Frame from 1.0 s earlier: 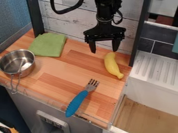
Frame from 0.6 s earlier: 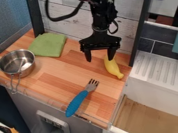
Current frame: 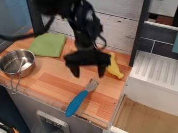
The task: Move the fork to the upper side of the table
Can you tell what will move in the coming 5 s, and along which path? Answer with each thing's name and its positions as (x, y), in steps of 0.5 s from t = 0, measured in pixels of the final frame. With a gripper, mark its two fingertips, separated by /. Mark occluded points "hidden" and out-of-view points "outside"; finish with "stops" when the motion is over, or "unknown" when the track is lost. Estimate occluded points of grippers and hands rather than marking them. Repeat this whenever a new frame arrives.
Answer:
blue-handled fork: (81, 98) (81, 98) (81, 98) (82, 99) (79, 90) (79, 74) (84, 60) (90, 57) (93, 54) stops
yellow toy banana: (112, 66) (112, 66) (112, 66) (112, 66) (112, 66) (112, 66) (112, 66) (113, 65) (115, 63) stops
black robot gripper: (77, 77)/(101, 77) (77, 90)/(101, 94) (73, 97)/(95, 102) (76, 99)/(90, 103) (73, 93)/(85, 93) (74, 80)/(84, 76) (80, 66)/(88, 61) (86, 61)/(93, 56) (88, 59)/(96, 54) (88, 57)/(99, 51) (85, 55)/(100, 47)

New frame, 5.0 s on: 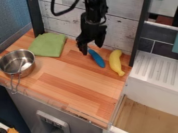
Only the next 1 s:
black robot gripper: (85, 55)/(100, 47) (84, 50)/(99, 42) (83, 49)/(99, 41)

